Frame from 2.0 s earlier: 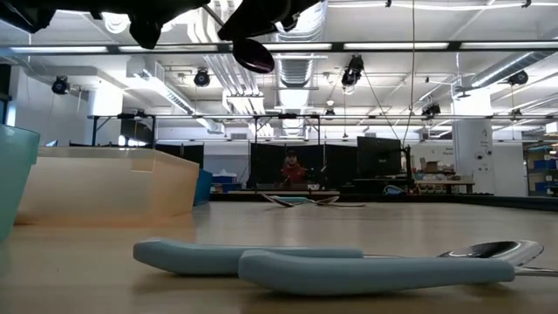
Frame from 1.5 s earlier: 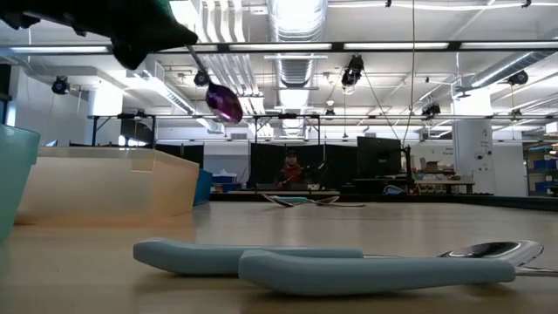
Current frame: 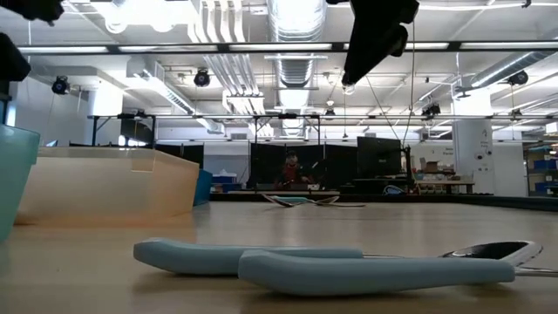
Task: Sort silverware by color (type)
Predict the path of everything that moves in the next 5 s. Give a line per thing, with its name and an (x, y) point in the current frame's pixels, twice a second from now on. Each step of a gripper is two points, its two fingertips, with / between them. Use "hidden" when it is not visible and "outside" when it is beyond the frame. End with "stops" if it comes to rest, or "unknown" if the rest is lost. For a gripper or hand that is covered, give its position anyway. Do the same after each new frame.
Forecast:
teal-handled spoon: (305, 201) (305, 201) (305, 201) (305, 201) (305, 201) (305, 201) (298, 188) (245, 131) (220, 94) (206, 67) (200, 48)
robot's left gripper: outside outside (114, 83)/(92, 84) (142, 102)/(128, 104) (128, 96)/(114, 98) (126, 103)/(113, 106) (137, 105)/(127, 109) (151, 85)/(151, 90) (172, 37)/(177, 35) (163, 35)/(172, 30) (163, 22)/(171, 18)
robot's right gripper: (352, 73)/(355, 80) (351, 78)/(354, 84) (338, 116)/(342, 117) (310, 165)/(316, 164) (303, 194)/(308, 193) (305, 200)/(308, 199) (301, 186)/(302, 186) (251, 129)/(252, 129) (221, 91)/(222, 91) (211, 59)/(212, 59) (197, 46)/(199, 46)

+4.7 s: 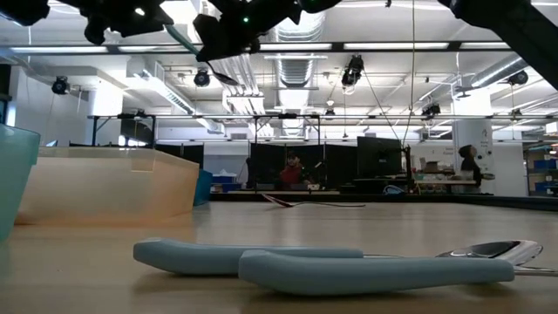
teal-handled spoon: (200, 56) (200, 44) (200, 31) (194, 18) (191, 14) (192, 13) (183, 48) (171, 91) (155, 140) hidden hidden
robot's left gripper: (163, 27)/(170, 22) (169, 13)/(176, 7) (174, 3)/outside outside outside outside outside (171, 80)/(173, 81) (161, 136)/(162, 137) (166, 145)/(167, 151) (191, 118)/(186, 105)
robot's right gripper: (203, 53)/(204, 53) (195, 43)/(196, 43) (199, 29)/(200, 29) (191, 11)/(192, 10) outside outside (206, 29)/(213, 25) (283, 124)/(288, 121) (330, 145)/(331, 144) (348, 140)/(345, 142) (352, 153)/(348, 158)

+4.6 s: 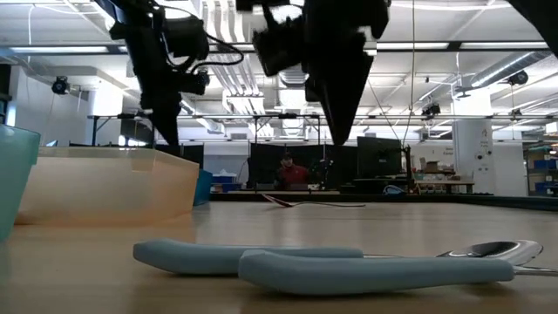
grey-blue-handled spoon: (410, 272) (410, 272) (410, 272) (410, 272) (410, 234) (410, 171) (351, 124) (270, 81) (242, 27) (233, 9) (233, 6)
grey-blue-handled spoon: (331, 257) (331, 257) (331, 257) (331, 257) (323, 255) (308, 252) (303, 251) stops
robot's left gripper: (174, 146)/(174, 149) (191, 109)/(184, 95) (198, 55)/(189, 34) (205, 29)/(196, 7) (205, 29)/(196, 6) (185, 51)/(175, 30) (199, 86)/(187, 68) (234, 47)/(230, 34) (224, 5)/outside outside outside
robot's right gripper: (348, 137)/(346, 140) (364, 169)/(358, 174) (451, 209)/(429, 212) (455, 245)/(433, 241) outside/(472, 312) (525, 241)/(520, 241) (324, 100)/(324, 100) (281, 88)/(281, 88) (238, 20)/(239, 20) outside outside

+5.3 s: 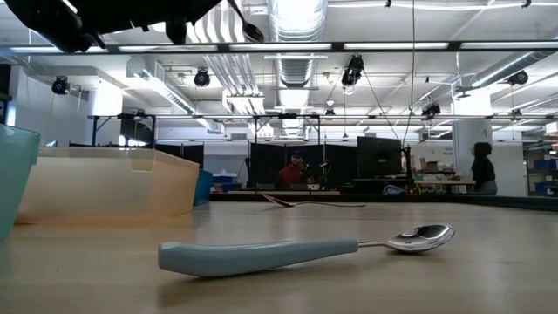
grey-blue-handled spoon: (233, 8) (234, 73) (105, 91) (70, 110) hidden hidden hidden hidden hidden hidden hidden
slim purple metallic utensil: (311, 203) (311, 203) (311, 203) (311, 203) (311, 203) (311, 203) (316, 203) (303, 144) (279, 85) (258, 53) (239, 26)
robot's left gripper: outside (238, 63)/(238, 62) (126, 86)/(126, 85) (88, 112)/(86, 109) (91, 116)/(84, 106) (97, 115)/(88, 103) (135, 116)/(128, 105) (210, 110)/(205, 102) (238, 63)/(237, 56) (242, 44)/(242, 36) (244, 34)/(244, 28)
robot's right gripper: outside (286, 37)/(295, 44) (341, 133)/(345, 130) (323, 176)/(323, 173) (323, 197)/(322, 193) (313, 203)/(313, 200) (318, 214)/(318, 214) (310, 151)/(310, 151) (249, 51)/(250, 51) (231, 18)/(231, 18) (226, 6)/(226, 6)

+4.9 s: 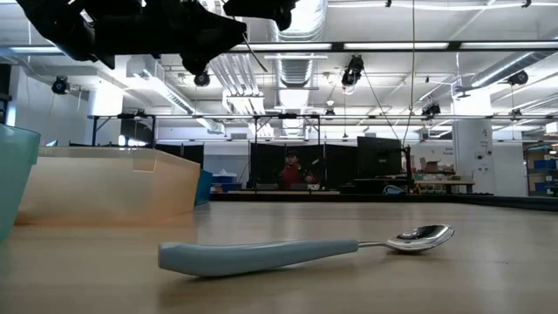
slim purple metallic utensil: (239, 26) (237, 23) (186, 22) hidden hidden hidden hidden hidden hidden hidden hidden
translucent teal bin: (12, 179) (12, 179) (12, 179) (12, 179) (12, 179) (12, 179) (9, 175) (4, 164) stops
robot's left gripper: (244, 36)/(244, 29) (244, 29)/(244, 29) (219, 11)/(219, 11) outside outside outside outside outside outside outside outside
robot's right gripper: (226, 6)/(226, 6) (232, 12)/(232, 14) (293, 28)/(296, 40) (358, 28)/(355, 41) (389, 78)/(384, 90) (438, 106)/(428, 117) outside outside outside outside outside

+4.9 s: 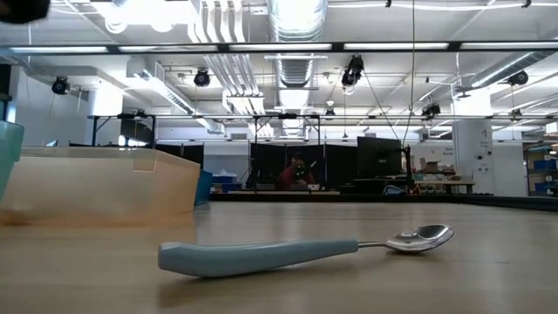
teal-handled spoon: hidden (536, 150) (323, 49) (268, 24) (222, 3) (210, 2) (202, 15) (200, 62) (170, 103) (146, 137) hidden
robot's left gripper: outside (112, 60)/(82, 48) outside outside outside outside outside (195, 70)/(195, 71) (160, 117)/(160, 119) (145, 138)/(146, 142) (151, 142)/(155, 149)
robot's right gripper: outside outside/(554, 171) (295, 12)/(299, 11) outside outside outside outside (292, 22)/(302, 30) (333, 84)/(332, 88) (385, 139)/(372, 142) (385, 183)/(371, 181)

